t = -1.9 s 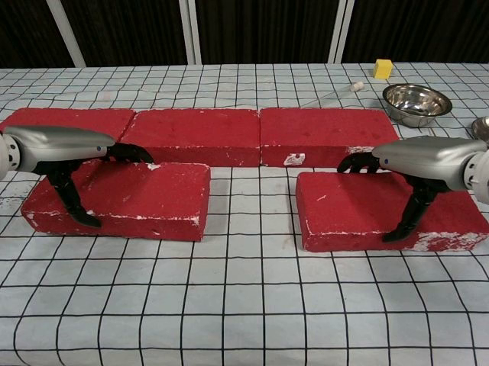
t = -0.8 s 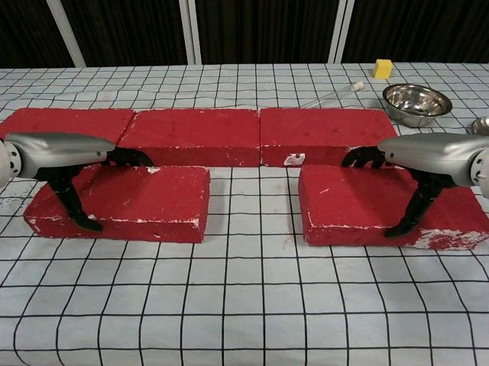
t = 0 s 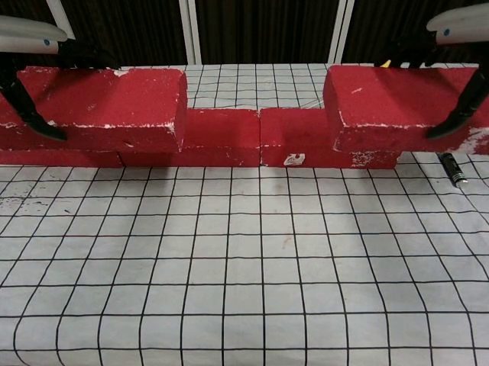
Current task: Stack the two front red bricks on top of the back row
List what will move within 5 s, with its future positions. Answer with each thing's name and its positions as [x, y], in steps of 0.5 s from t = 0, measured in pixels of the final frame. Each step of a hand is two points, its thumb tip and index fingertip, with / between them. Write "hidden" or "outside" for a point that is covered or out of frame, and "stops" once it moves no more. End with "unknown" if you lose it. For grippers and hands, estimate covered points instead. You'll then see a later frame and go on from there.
red brick with chipped edges: [89, 109] [92, 86] [109, 90] [123, 97] [117, 95] [111, 85] [126, 98] [139, 105] [145, 105] [145, 108] [144, 110]
red brick with white worn corner: [424, 110] [378, 81] [349, 91] [327, 99] [310, 104] [295, 111] stops
left robot hand: [65, 138]/[119, 69] [77, 109]/[120, 51] [97, 110]/[135, 58] [111, 116]/[144, 65] [105, 113]/[141, 63] [98, 103]/[134, 53] [111, 115]/[150, 67] [125, 121]/[164, 74] [132, 122]/[170, 75] [131, 125]/[170, 78] [130, 126]/[169, 80]
right robot hand: [427, 136]/[375, 66] [372, 100]/[335, 42] [340, 106]/[308, 58] [318, 113]/[288, 66] [302, 119]/[273, 72] [286, 125]/[260, 79] stops

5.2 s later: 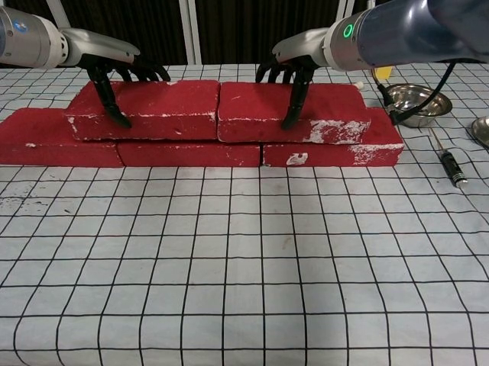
red brick with chipped edges: [144, 110] [144, 110] [143, 109] [135, 104] [137, 108] [138, 109] [138, 109] [138, 109] [137, 108] stops
left robot hand: [130, 127]/[169, 80] [131, 127]/[169, 80] [129, 126]/[168, 80] [121, 120]/[160, 74] [123, 124]/[164, 78] [124, 125]/[164, 79] [124, 125]/[164, 79] [125, 126]/[164, 80] [123, 125]/[163, 79] [121, 125]/[162, 79] [119, 125]/[159, 79]
right robot hand: [283, 127]/[257, 82] [283, 128]/[257, 82] [281, 130]/[257, 84] [274, 131]/[251, 85] [274, 129]/[251, 82] [275, 129]/[250, 81] [276, 130]/[250, 79] [276, 129]/[249, 75] [275, 126]/[249, 70] [278, 113]/[253, 52] [336, 79]/[318, 20]

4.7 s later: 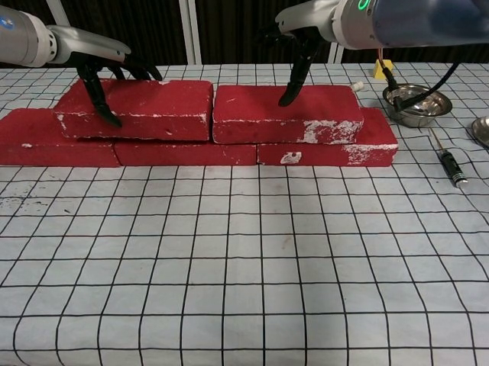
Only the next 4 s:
left robot hand: [121, 126]/[161, 79] [117, 124]/[158, 79] [119, 130]/[159, 84] [122, 129]/[162, 84] [127, 129]/[167, 84] [125, 132]/[168, 86] [120, 128]/[164, 81] [82, 107]/[129, 51] outside
right robot hand: [280, 105]/[257, 42] [374, 61]/[359, 6] [447, 67]/[450, 10] [462, 75]/[475, 19] [467, 79]/[484, 24] [470, 83]/[487, 28] [473, 85]/[487, 31] outside outside

